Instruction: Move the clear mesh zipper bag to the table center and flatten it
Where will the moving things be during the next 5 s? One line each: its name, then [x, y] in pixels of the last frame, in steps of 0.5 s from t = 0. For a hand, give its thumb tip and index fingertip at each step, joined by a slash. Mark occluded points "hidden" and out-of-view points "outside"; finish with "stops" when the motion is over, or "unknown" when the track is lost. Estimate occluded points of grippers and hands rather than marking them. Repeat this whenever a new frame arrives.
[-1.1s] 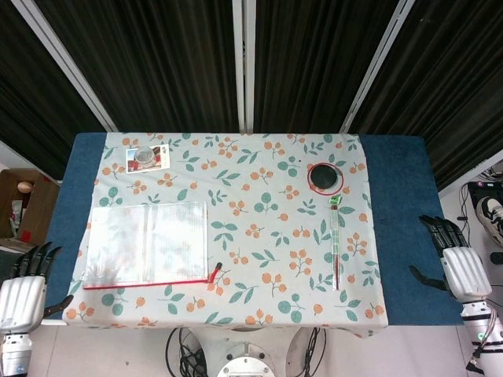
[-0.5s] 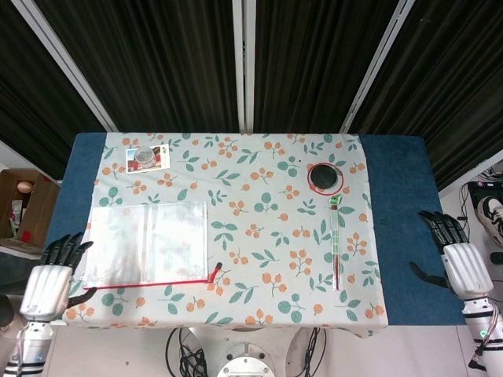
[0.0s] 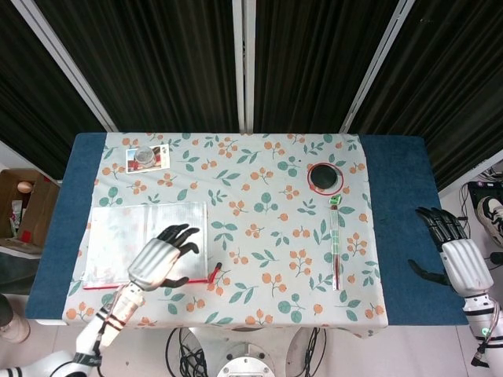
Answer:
clear mesh zipper bag: [147, 245] [147, 245] [147, 245] [147, 245] [147, 245] [147, 245] [157, 243] [168, 242] stops
left robot hand: [188, 279]/[197, 252] [213, 284]/[221, 261] [215, 285]/[219, 264] [214, 284]/[216, 267] [219, 283]/[221, 269] [221, 279]/[222, 269] [219, 265]/[218, 260] [218, 259]/[217, 255] [212, 253]/[210, 249] [206, 251]/[203, 246] [200, 249]/[197, 244]
right robot hand: [409, 260]/[416, 210] [412, 261]/[420, 212] [413, 261]/[422, 212] [413, 262]/[422, 213] [413, 262]/[421, 213] [411, 261]/[419, 212] [379, 253]/[377, 202] [307, 249]/[286, 210] [241, 251]/[217, 229] [221, 252]/[202, 232] [212, 250]/[201, 236]

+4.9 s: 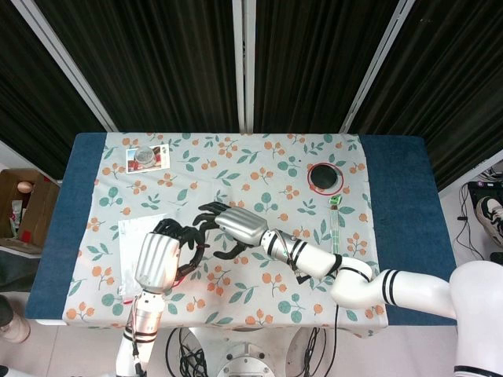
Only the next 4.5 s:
clear mesh zipper bag: [167, 239] [173, 237] [187, 230] [193, 224] [198, 221] [203, 221] [204, 221] [212, 225] [234, 237] [240, 238]
left robot hand: [202, 249]/[200, 244] [193, 248]/[189, 244] [187, 252]/[184, 247] [190, 258]/[188, 254] [183, 261]/[181, 256] [165, 261]/[164, 255] [155, 260]/[154, 255] [148, 259]/[144, 229] [127, 251]/[110, 209] [116, 250]/[93, 206]
right robot hand: [214, 254]/[201, 236] [206, 237]/[202, 232] [205, 225]/[202, 219] [207, 218]/[203, 213] [212, 213]/[209, 209] [225, 209]/[222, 204] [229, 207]/[227, 202] [230, 221]/[228, 216] [259, 255]/[256, 252] [307, 273]/[296, 245]

